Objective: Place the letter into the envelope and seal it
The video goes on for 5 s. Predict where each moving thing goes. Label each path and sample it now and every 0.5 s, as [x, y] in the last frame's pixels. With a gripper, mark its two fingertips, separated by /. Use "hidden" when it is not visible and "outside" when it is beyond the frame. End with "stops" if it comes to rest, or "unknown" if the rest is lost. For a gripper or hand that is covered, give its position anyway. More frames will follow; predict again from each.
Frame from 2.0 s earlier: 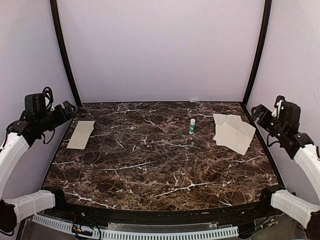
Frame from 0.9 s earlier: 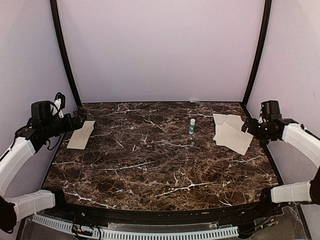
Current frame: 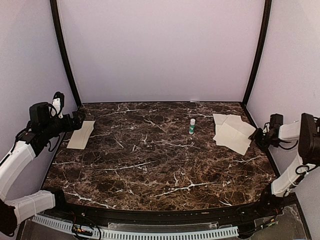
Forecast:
cream paper letter: [234, 134] [234, 134] [233, 134] [231, 133] [230, 133] [230, 133] [230, 133] [230, 133] [231, 131] [238, 120] [209, 114]
robot's left gripper: [69, 118]/[85, 115] [69, 117]/[84, 115] [68, 117]/[84, 116] [68, 117]/[84, 116] [82, 117]/[95, 119] [81, 117]/[94, 119] [80, 117]/[94, 119] [80, 119]/[94, 121] [80, 120]/[94, 121] [89, 116]/[101, 116] [106, 117]/[111, 114]
robot's right gripper: [249, 137]/[255, 143] [248, 136]/[252, 140] [249, 138]/[249, 139] [251, 131]/[251, 131] [253, 120]/[254, 121] [248, 131]/[252, 138] [246, 134]/[249, 140] [245, 134]/[246, 136] [247, 124]/[248, 124] [249, 102]/[249, 102] [222, 94]/[222, 94]

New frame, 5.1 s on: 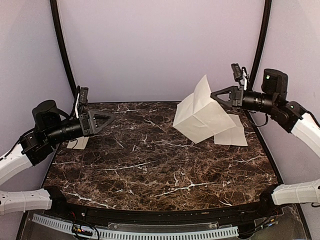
cream paper letter: [202, 113] [184, 158] [177, 177] [177, 177] [177, 177] [177, 177] [175, 176] [174, 173] [172, 173] stops
robot's left gripper: [112, 119]/[115, 116] [139, 127]/[143, 124] [134, 148]/[143, 145] [133, 172]/[143, 169] [137, 179]/[148, 176] [142, 179]/[152, 177] [145, 181]/[154, 178] [147, 181]/[156, 179] [151, 182]/[160, 180] [156, 179]/[165, 177] [162, 178]/[173, 177]
robot's right gripper: [211, 95]/[211, 95] [186, 85]/[186, 85] [181, 132]/[193, 130] [198, 160]/[213, 162] [199, 165]/[213, 167] [196, 166]/[210, 170] [192, 165]/[205, 170] [188, 167]/[200, 172] [181, 169]/[193, 174] stops

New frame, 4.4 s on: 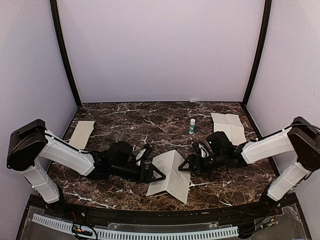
cream paper letter: [170, 174] [171, 175] [172, 175] [172, 176] [172, 176] [173, 175] [173, 169] [172, 164] [171, 149] [173, 122] [176, 116]
robot's left gripper: [155, 179]/[165, 177] [162, 178]/[172, 176] [165, 177]/[177, 176] [165, 178]/[180, 178] [168, 177]/[184, 177] [168, 178]/[180, 179] [171, 176]/[174, 176] [168, 175]/[169, 175] [160, 156]/[160, 156] [158, 133]/[158, 133] [159, 133]/[159, 133]
robot's right gripper: [179, 169]/[191, 174] [179, 169]/[191, 174] [179, 169]/[190, 173] [177, 169]/[190, 174] [177, 170]/[189, 174] [177, 170]/[189, 174] [177, 170]/[189, 174] [178, 170]/[191, 174] [182, 151]/[195, 155] [189, 132]/[194, 134] [191, 127]/[190, 131]

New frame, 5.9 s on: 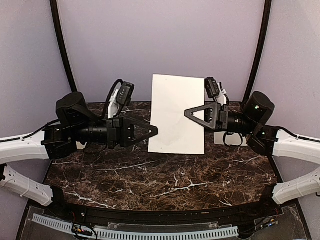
cream paper letter: [178, 115] [176, 117] [175, 119] [173, 122] [169, 124] [171, 145] [177, 163] [180, 170] [183, 170] [186, 161] [184, 163]
robot's left gripper: [157, 130]/[157, 130] [155, 127]/[155, 128] [151, 119]/[151, 119] [154, 118]/[154, 117] [152, 117]/[152, 117] [155, 144]/[155, 144] [160, 159]/[160, 159] [164, 166]/[164, 166] [166, 165]/[166, 165] [169, 160]/[168, 162] [172, 158]/[172, 159]
robot's right gripper: [185, 113]/[181, 116] [188, 113]/[188, 113] [186, 117]/[186, 118] [184, 122]/[184, 122] [183, 123]/[181, 124] [187, 109]/[195, 110] [166, 130]/[172, 127] [165, 140]/[167, 138] [167, 143]/[167, 142] [171, 143]/[171, 143] [174, 138]/[174, 138]

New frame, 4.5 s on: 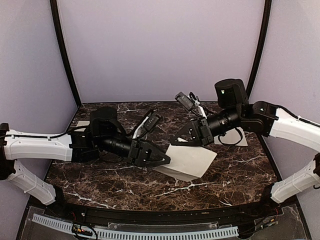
cream paper letter: [186, 160] [184, 163] [184, 167] [183, 169] [173, 165] [172, 159] [175, 162] [176, 160] [176, 157] [172, 167] [168, 171]
robot's left gripper: [170, 159]/[169, 161] [172, 159]/[172, 160] [167, 162]/[167, 163] [168, 163]/[168, 163] [165, 149]/[165, 149] [163, 145]/[163, 146] [167, 148]/[167, 148] [169, 146]/[169, 146] [160, 144]/[165, 145] [153, 136]/[158, 140] [161, 146]/[161, 149]
robot's right gripper: [171, 143]/[171, 143] [174, 137]/[174, 137] [177, 132]/[178, 132] [182, 133]/[182, 133] [192, 121]/[203, 123] [186, 137]/[194, 135] [177, 150]/[180, 147] [177, 151]/[177, 150] [177, 148]/[177, 148] [173, 159]/[173, 159] [168, 160]/[168, 160]

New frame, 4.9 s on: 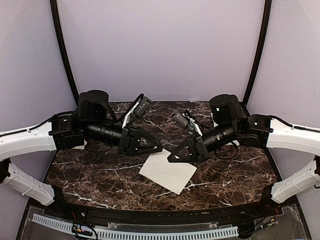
cream paper letter: [168, 171] [166, 168] [164, 168] [162, 168] [160, 165] [157, 162] [160, 159] [160, 155] [158, 145] [155, 131] [154, 124]
robot's left gripper: [161, 145]/[162, 148] [159, 148]/[160, 149] [155, 148]/[155, 148] [154, 147]/[154, 148] [150, 143]/[150, 144] [147, 140]/[147, 140] [145, 138]/[146, 140] [145, 147]/[145, 148] [144, 148]/[144, 148] [137, 124]/[137, 124] [137, 122]/[137, 122]
robot's right gripper: [169, 160]/[169, 160] [166, 157]/[167, 157] [164, 156]/[165, 153] [157, 153]/[157, 153] [162, 153]/[163, 152] [168, 154]/[168, 153] [171, 153]/[171, 153] [173, 149]/[173, 149] [171, 149]/[172, 147] [170, 139]/[173, 139] [167, 133]/[167, 133]

